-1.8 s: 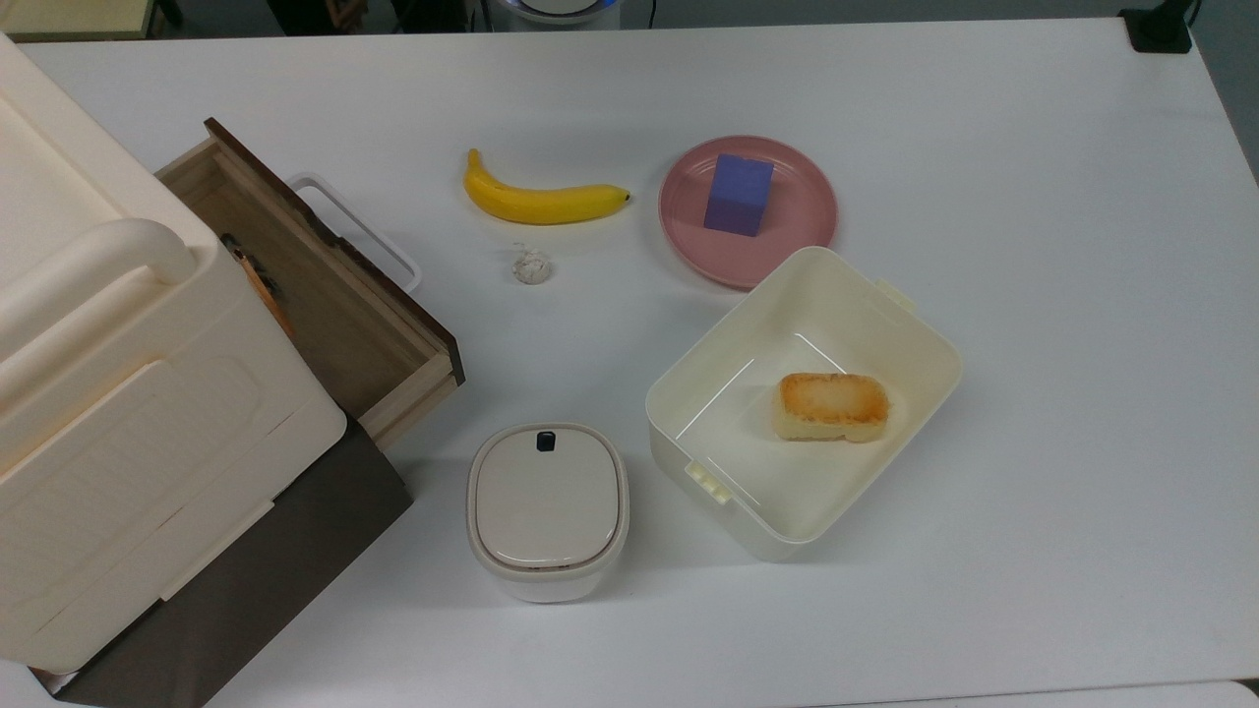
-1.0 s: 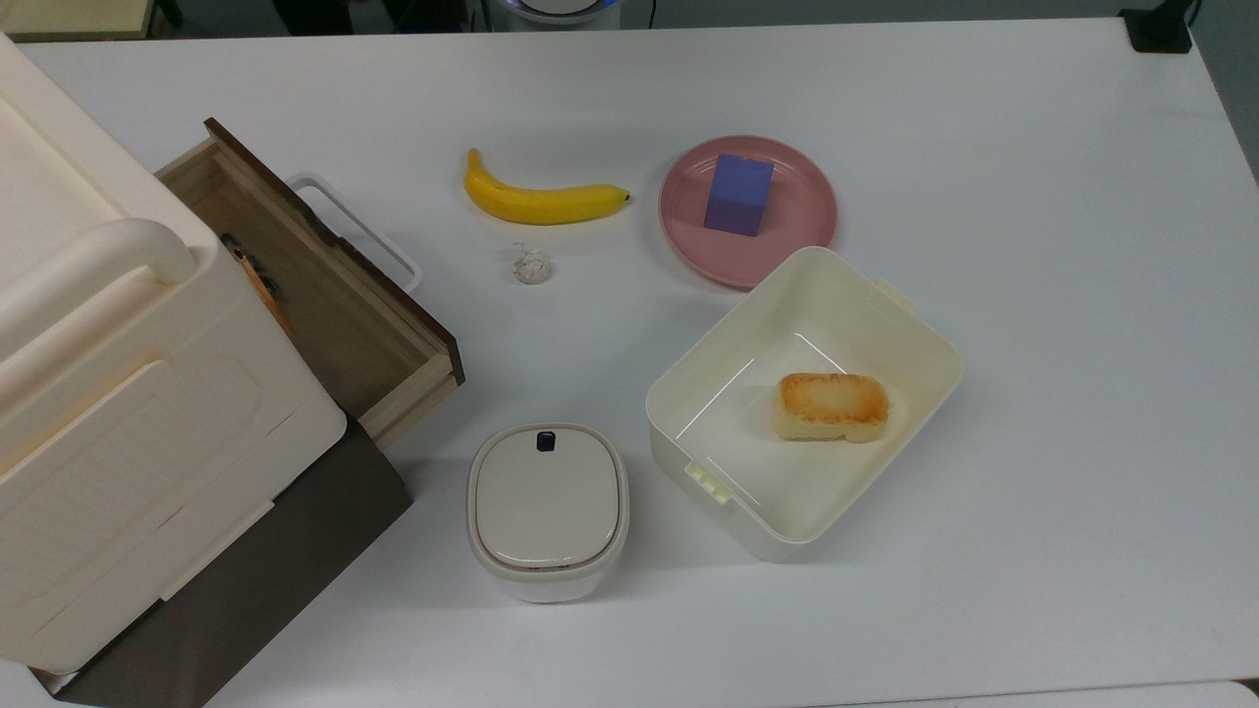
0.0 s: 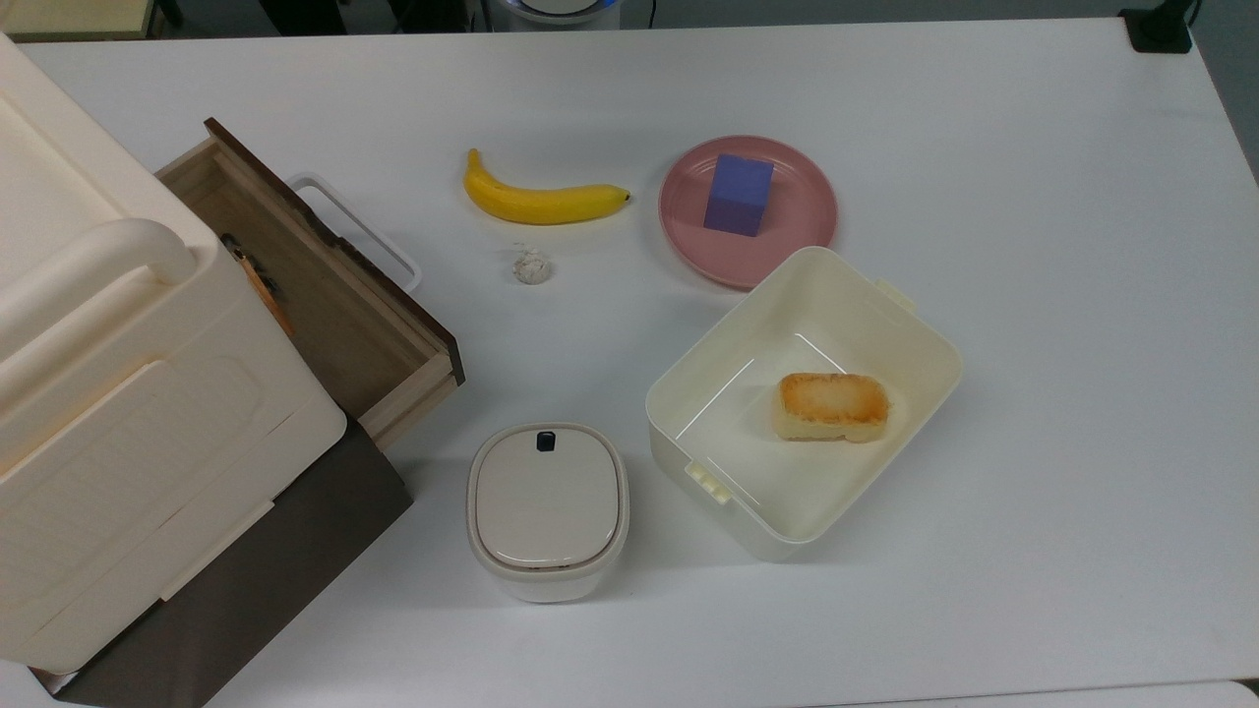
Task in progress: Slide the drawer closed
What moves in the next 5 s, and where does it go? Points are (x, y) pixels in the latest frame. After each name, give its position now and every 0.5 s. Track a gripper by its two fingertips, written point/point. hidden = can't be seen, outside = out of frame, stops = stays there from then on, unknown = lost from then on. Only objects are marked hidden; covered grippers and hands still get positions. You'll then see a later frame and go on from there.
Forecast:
wooden drawer with white handle: (283, 295) (283, 295) (283, 295) (283, 295) (283, 295) (280, 296) (254, 315) (211, 348) (186, 366) stops
black robot gripper: outside outside (356, 18)/(470, 41) (377, 82)/(429, 94) (394, 149)/(402, 153) (391, 213)/(399, 217) (350, 257)/(359, 260) (294, 268)/(303, 272) (259, 259)/(268, 262) (271, 228)/(280, 230) (346, 140)/(354, 144)

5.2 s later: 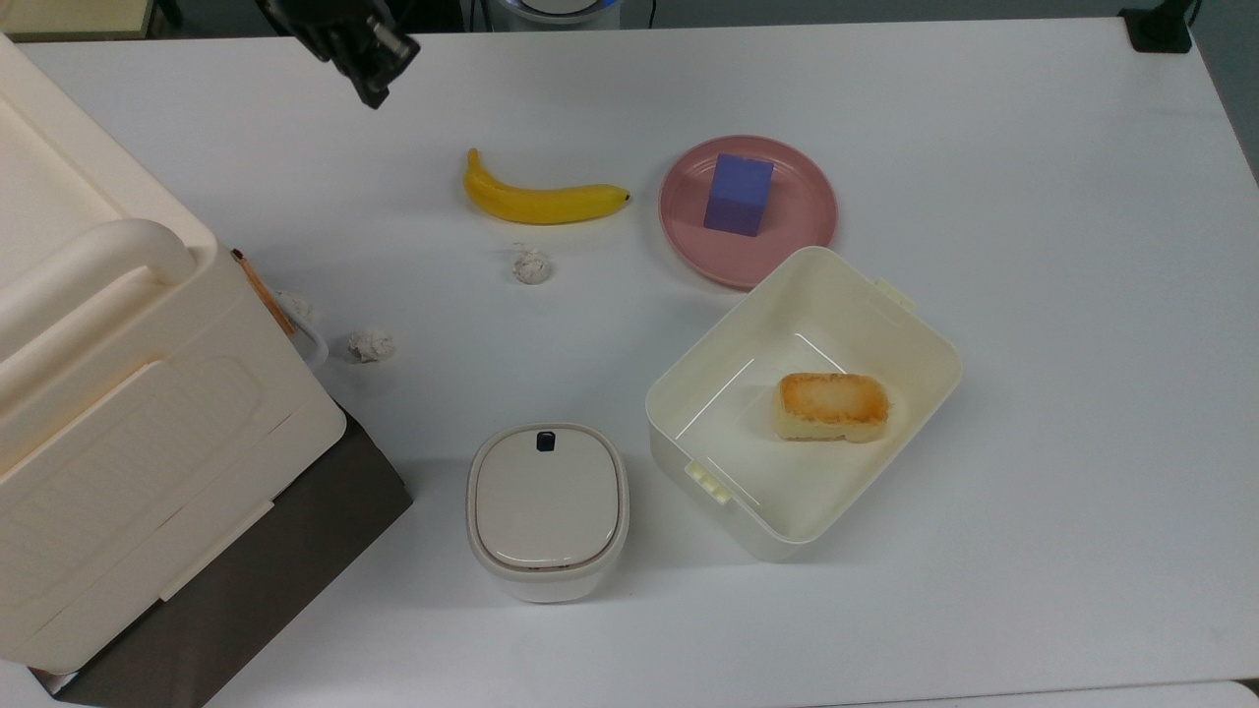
black robot gripper: (370, 102)/(378, 106) (429, 64)/(437, 68) (420, 49)/(484, 63) (388, 33)/(505, 55) (382, 30)/(503, 49) (376, 30)/(498, 49) (376, 30)/(498, 49) (376, 30)/(498, 49) (375, 30)/(497, 49) (371, 30)/(493, 49) (354, 30)/(480, 49)

